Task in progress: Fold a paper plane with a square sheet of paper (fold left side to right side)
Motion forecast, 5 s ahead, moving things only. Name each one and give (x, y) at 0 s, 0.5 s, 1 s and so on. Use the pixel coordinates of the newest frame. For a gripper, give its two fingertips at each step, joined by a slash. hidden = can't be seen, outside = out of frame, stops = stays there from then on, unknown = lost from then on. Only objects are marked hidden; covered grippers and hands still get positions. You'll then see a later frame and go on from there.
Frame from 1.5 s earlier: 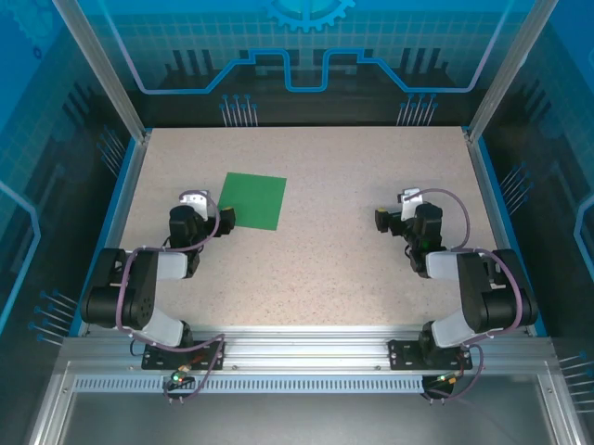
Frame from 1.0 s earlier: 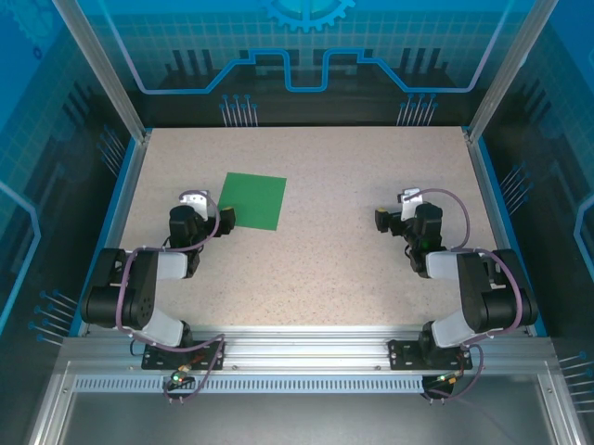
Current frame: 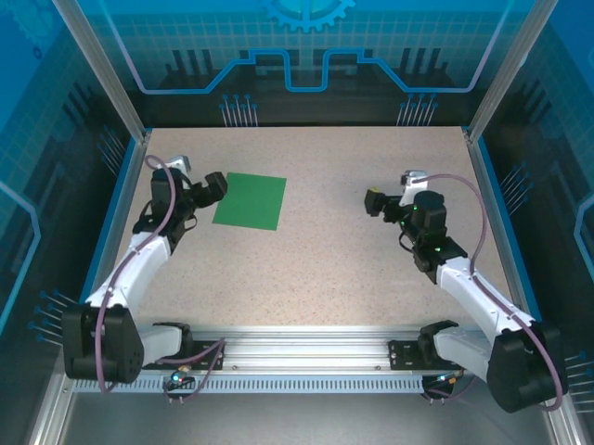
green paper sheet: (251, 200) (251, 200) (251, 200) (259, 207) (275, 220) (291, 232) (294, 235) (294, 235) (295, 234) (293, 233) (295, 222)
robot's left gripper: (191, 189)/(219, 179) (246, 210)/(268, 206) (253, 208)/(266, 206) (263, 217)/(274, 215) (296, 241)/(306, 237) (284, 225)/(299, 218) (264, 237)/(279, 229) (264, 241)/(279, 234) (266, 241)/(279, 234) (266, 241)/(280, 234) (251, 225)/(268, 215)
robot's right gripper: (373, 190)/(404, 190) (335, 215)/(365, 212) (332, 213)/(362, 209) (335, 214)/(366, 211) (340, 217)/(373, 215) (335, 221)/(367, 218) (312, 214)/(342, 211) (306, 223)/(335, 219) (298, 228)/(327, 222) (297, 232)/(313, 228) (296, 221)/(304, 219)

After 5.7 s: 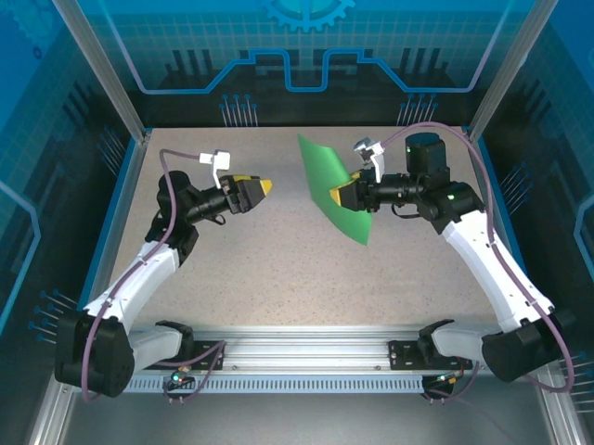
green paper sheet: (336, 190) (321, 199) (326, 201) (325, 217) (308, 245) (307, 244) (311, 243) (315, 243) stops
robot's left gripper: (259, 179)/(270, 183) (292, 179)/(295, 193) (297, 195)/(297, 195) (297, 216)/(297, 216) (287, 240)/(287, 240) (283, 238)/(283, 238) (284, 238)/(290, 236) (302, 236)/(313, 231) (309, 235)/(311, 234) (309, 235)/(311, 235) (299, 233)/(307, 231)
robot's right gripper: (332, 193)/(336, 188) (330, 202)/(331, 195) (337, 196)/(342, 188) (349, 205)/(372, 202) (351, 224)/(360, 226) (335, 235)/(335, 236) (330, 243)/(330, 243) (330, 243)/(330, 243) (328, 230)/(333, 230) (315, 234)/(326, 236) (323, 237)/(324, 237)

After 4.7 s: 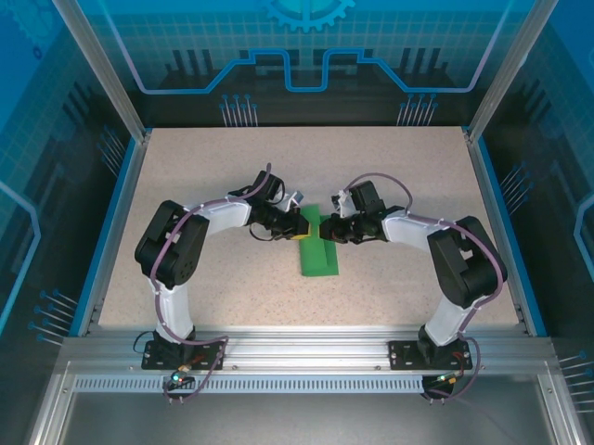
robot's left gripper: (309, 235)/(310, 235) (295, 234)/(306, 231) (300, 246)/(311, 243) stops
robot's right gripper: (318, 235)/(320, 236) (327, 241)/(327, 241) (330, 242)/(331, 243) (331, 237)/(344, 239) (348, 233)/(365, 236) stops

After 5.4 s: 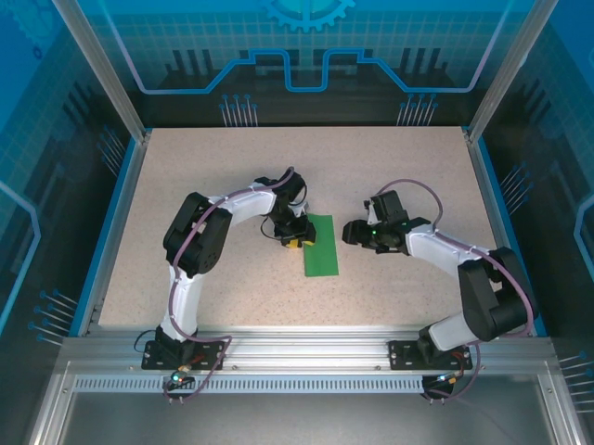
robot's left gripper: (301, 248)/(312, 246) (301, 248)/(312, 246) (301, 248)/(311, 246) (300, 242)/(315, 241) (317, 245)/(321, 245) (312, 247)/(316, 246) (300, 248)/(304, 247) (316, 243)/(320, 242) (315, 250)/(319, 249) stops
robot's right gripper: (346, 235)/(362, 239) (332, 241)/(335, 241) (329, 244)/(330, 244) (329, 244)/(331, 245) (329, 244)/(330, 245) (329, 245)/(331, 245) (329, 245)/(330, 245) (329, 245)/(330, 245) (329, 244)/(330, 244) (324, 231)/(324, 231) (321, 232)/(321, 232)

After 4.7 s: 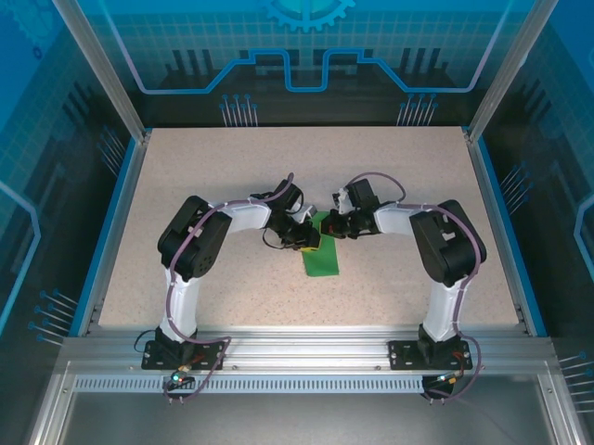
robot's left gripper: (315, 250)/(319, 249) (314, 252)/(318, 251) (309, 269)/(313, 269) (307, 279)/(311, 280) (301, 256)/(307, 255) (308, 246)/(313, 245) (308, 246)/(313, 245) (308, 246)/(313, 245) (309, 243)/(315, 242) (312, 237)/(316, 237) (310, 237)/(313, 236)
robot's right gripper: (321, 231)/(321, 231) (321, 233)/(321, 233) (320, 234)/(321, 234) (320, 234)/(321, 234) (320, 234)/(321, 234) (320, 234)/(321, 234) (320, 222)/(326, 224) (326, 257)/(329, 258) (329, 265)/(331, 265) stops

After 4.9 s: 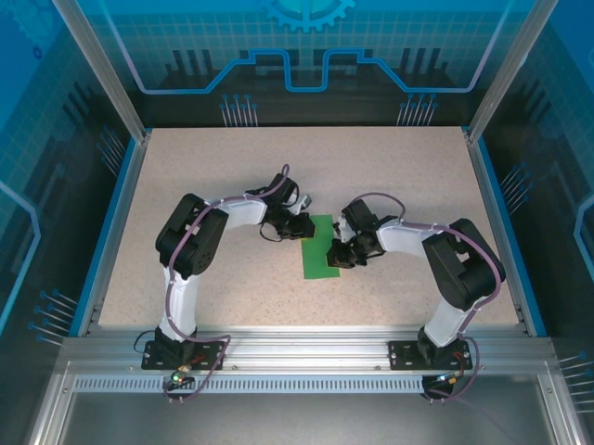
robot's left gripper: (310, 237)/(313, 237) (310, 235)/(313, 234) (302, 219)/(305, 218) (299, 211)/(303, 210) (292, 209)/(298, 208) (306, 239)/(312, 238) (305, 242)/(311, 240) (305, 242)/(311, 240) (305, 242)/(311, 240) (295, 236)/(309, 234) (309, 250)/(325, 265)
robot's right gripper: (330, 265)/(331, 265) (330, 265)/(331, 265) (330, 265)/(331, 265) (328, 265)/(330, 265) (323, 250)/(335, 253) (335, 236)/(355, 243) (336, 256)/(350, 261) (330, 265)/(341, 270) (328, 266)/(338, 270) (323, 254)/(332, 259) (320, 234)/(328, 240)

